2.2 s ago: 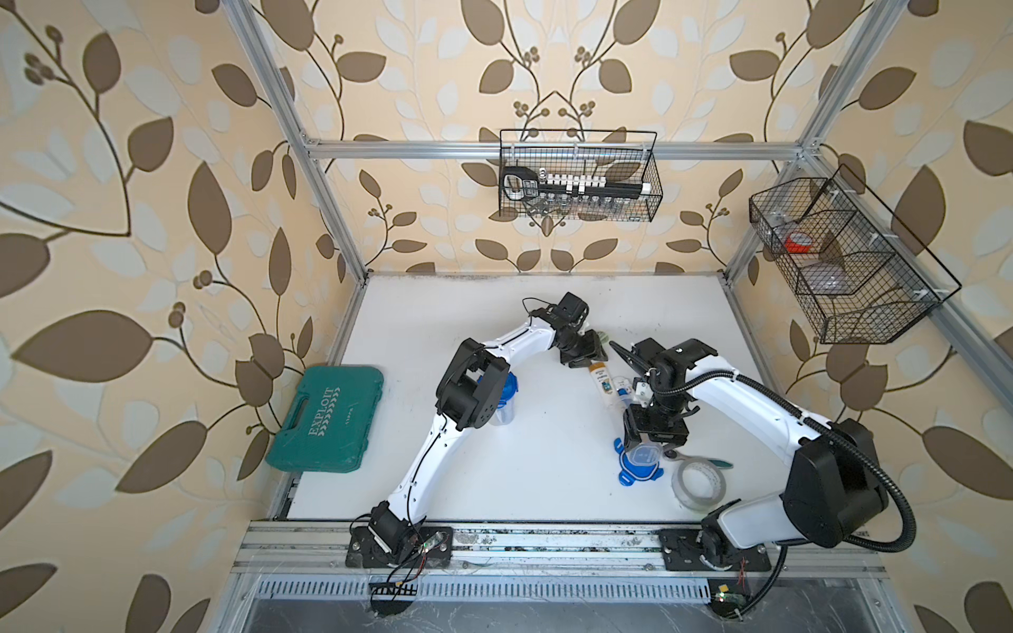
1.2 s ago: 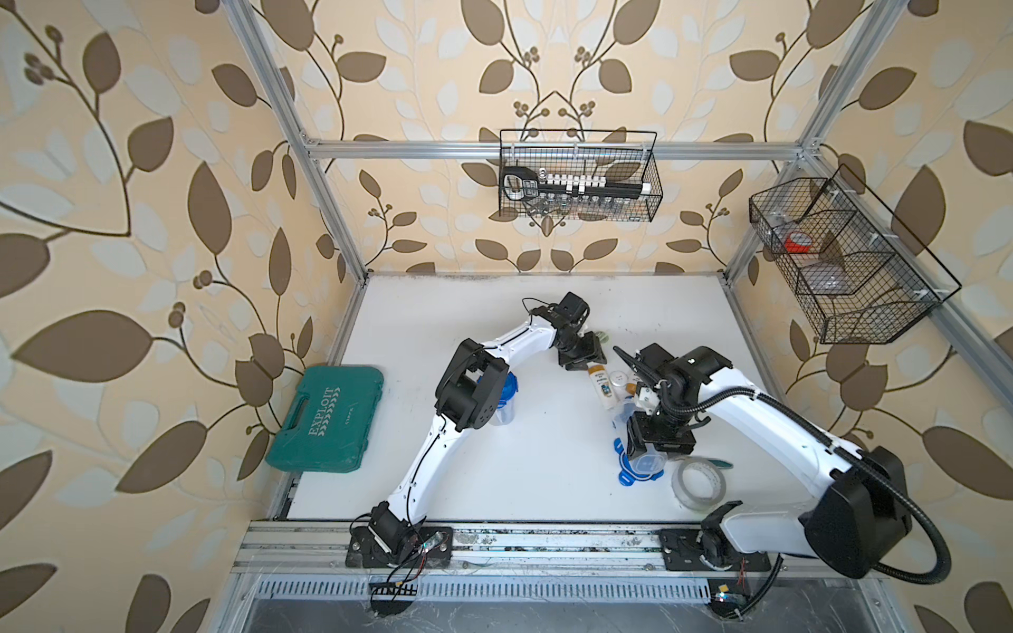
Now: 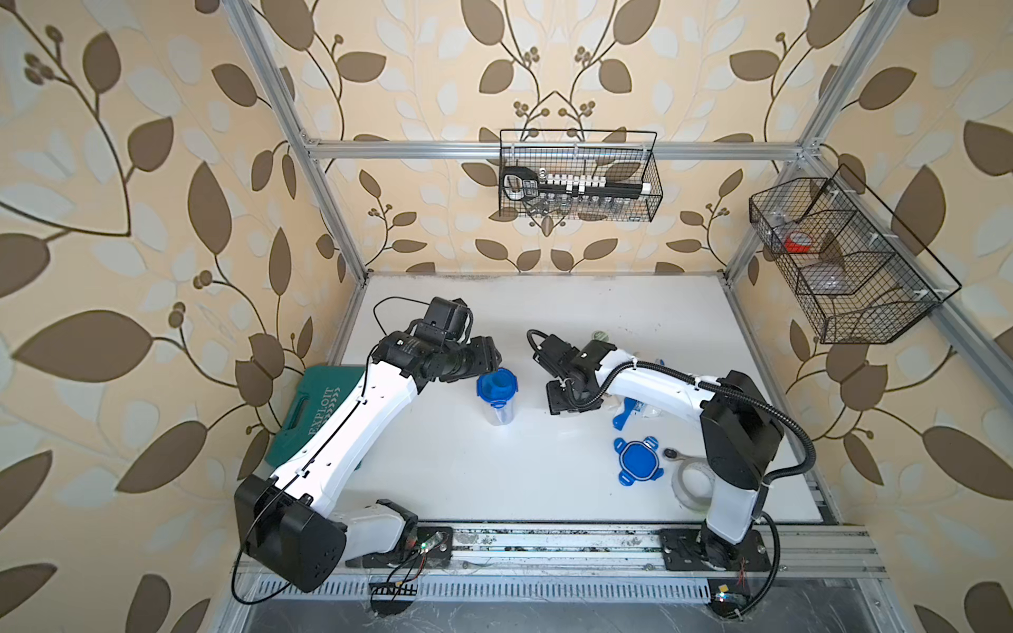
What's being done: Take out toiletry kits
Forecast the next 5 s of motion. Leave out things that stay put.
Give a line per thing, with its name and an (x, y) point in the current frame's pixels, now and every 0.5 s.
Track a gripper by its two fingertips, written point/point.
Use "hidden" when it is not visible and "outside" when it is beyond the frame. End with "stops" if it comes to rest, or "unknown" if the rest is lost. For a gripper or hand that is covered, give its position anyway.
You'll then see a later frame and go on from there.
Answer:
empty clear plastic cup: (571, 407) (576, 399) (581, 405) (589, 403) stops
robot's left gripper: (473, 364)/(499, 358) (475, 366)/(501, 360) (481, 381)/(505, 374) (481, 383)/(505, 377) (480, 387)/(505, 381) (466, 382)/(492, 373) (473, 387)/(494, 375) (477, 391)/(496, 380) stops
robot's right gripper: (556, 407)/(581, 404) (561, 396)/(588, 396) (566, 406)/(592, 406) (579, 400)/(605, 400) (576, 403)/(610, 401) (564, 376)/(577, 377) (528, 386)/(533, 390) (523, 387)/(528, 393) (517, 387)/(520, 394) stops

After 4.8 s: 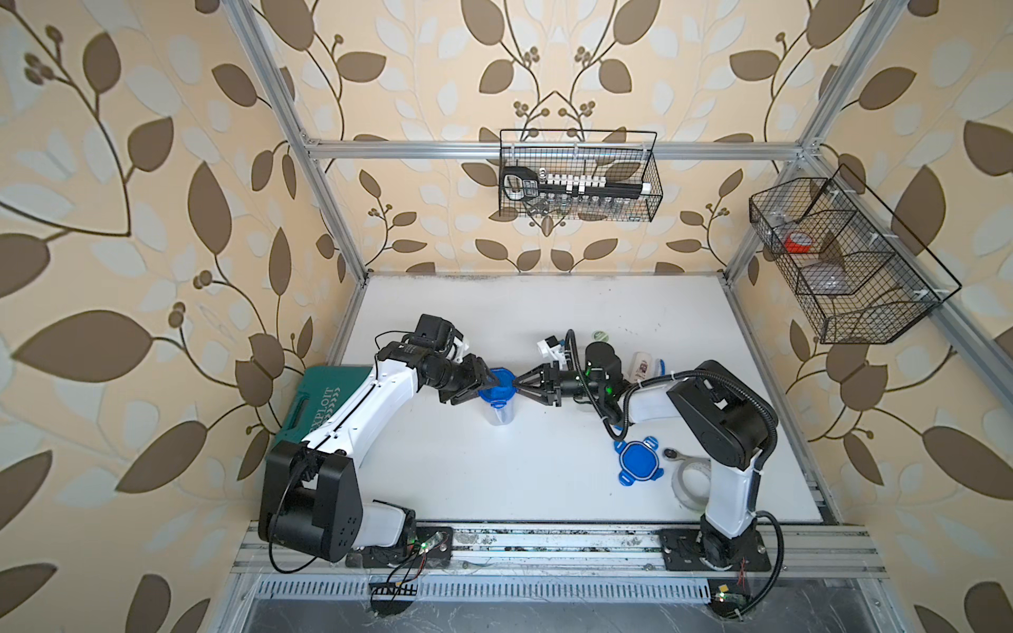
robot's right gripper: (513, 383)/(515, 390) (514, 383)/(515, 389) (517, 382)/(517, 389) (523, 381)/(523, 384) (523, 366)/(536, 369) (520, 398)/(542, 395) (528, 380)/(550, 380) (523, 370)/(543, 369) (538, 369)/(551, 369) (521, 361)/(534, 360) (512, 359)/(527, 358)

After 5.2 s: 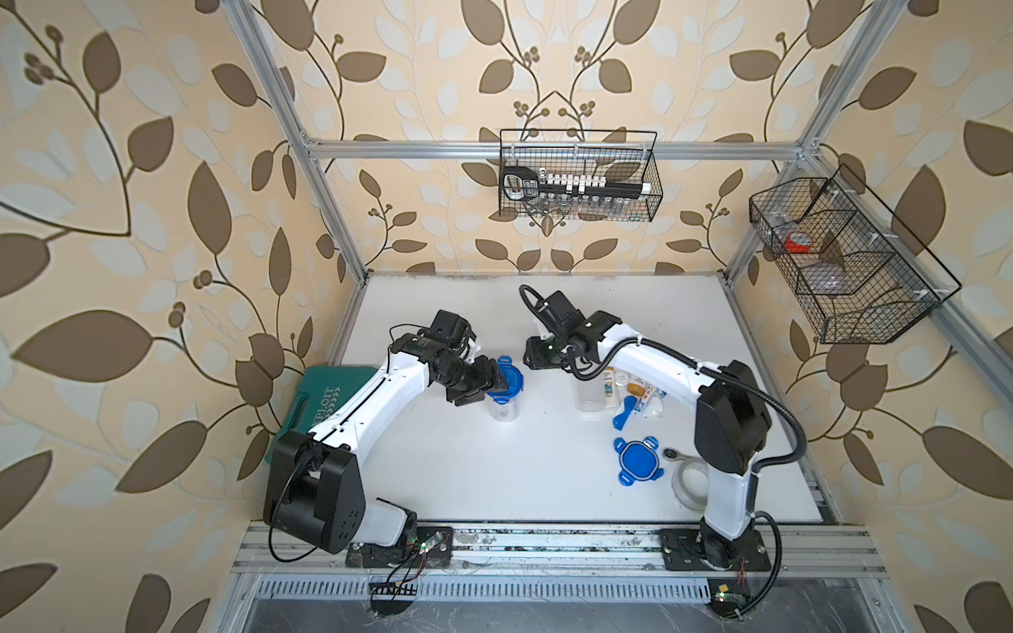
robot's right gripper: (525, 360)/(541, 359) (537, 392)/(544, 395) (524, 387)/(527, 392) (523, 381)/(524, 386) (523, 381)/(523, 386) (523, 381)/(523, 386) (532, 375)/(531, 379) (520, 380)/(523, 391) (524, 379)/(526, 385) (529, 378)/(532, 383) (515, 399)/(533, 398)

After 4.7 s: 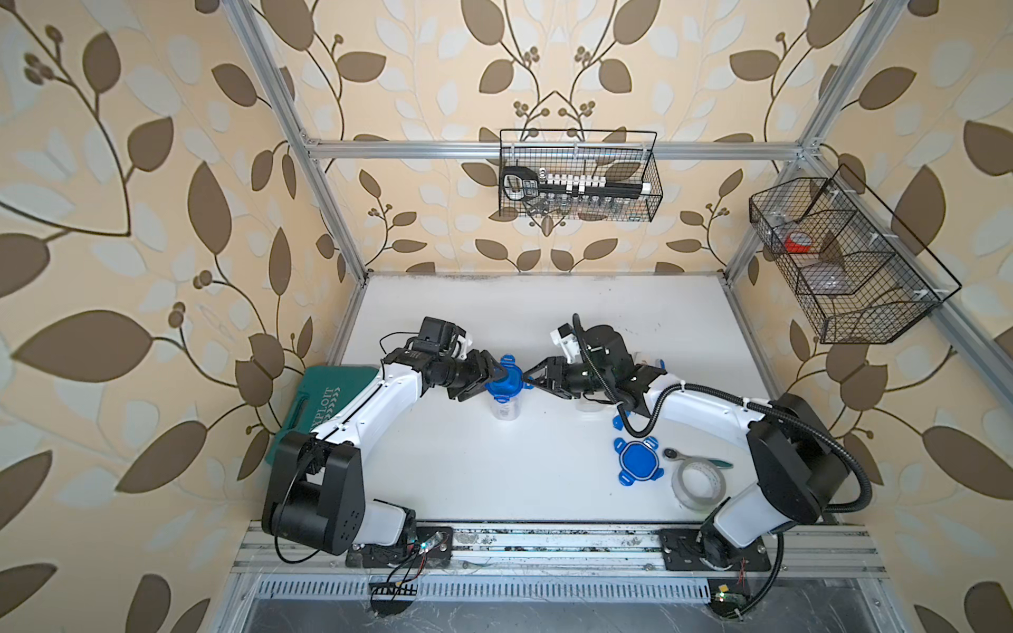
robot's right gripper: (523, 378)/(533, 383) (518, 398)/(536, 396) (529, 384)/(548, 382) (526, 368)/(544, 367) (542, 366)/(558, 367) (548, 383)/(557, 385) (535, 369)/(543, 369) (525, 367)/(534, 367) (521, 362)/(533, 361) (544, 378)/(552, 379) (527, 389)/(532, 393)

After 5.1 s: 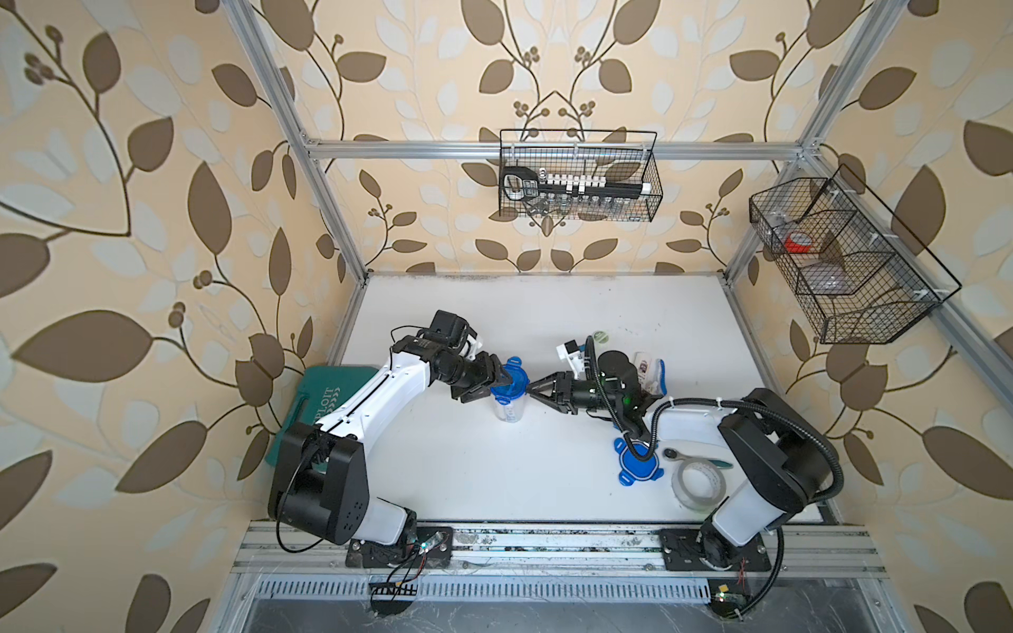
robot's right gripper: (527, 388)/(531, 393) (524, 385)/(527, 392) (526, 388)/(527, 393) (530, 387)/(531, 394) (535, 389)/(535, 394) (540, 382)/(542, 387) (532, 387)/(547, 388) (530, 399)/(550, 396) (535, 375)/(554, 373) (525, 365)/(544, 364) (527, 366)/(545, 364)

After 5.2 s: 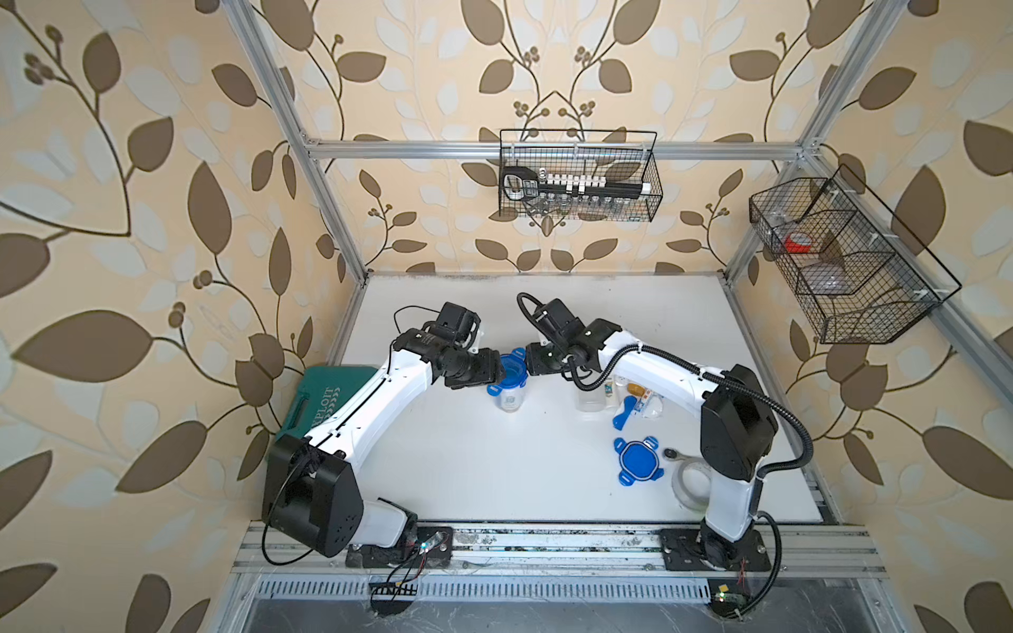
robot's right gripper: (525, 364)/(544, 363) (524, 365)/(542, 363) (526, 360)/(544, 358) (517, 350)/(535, 348) (542, 357)/(553, 359) (530, 378)/(534, 382) (524, 378)/(527, 384) stops

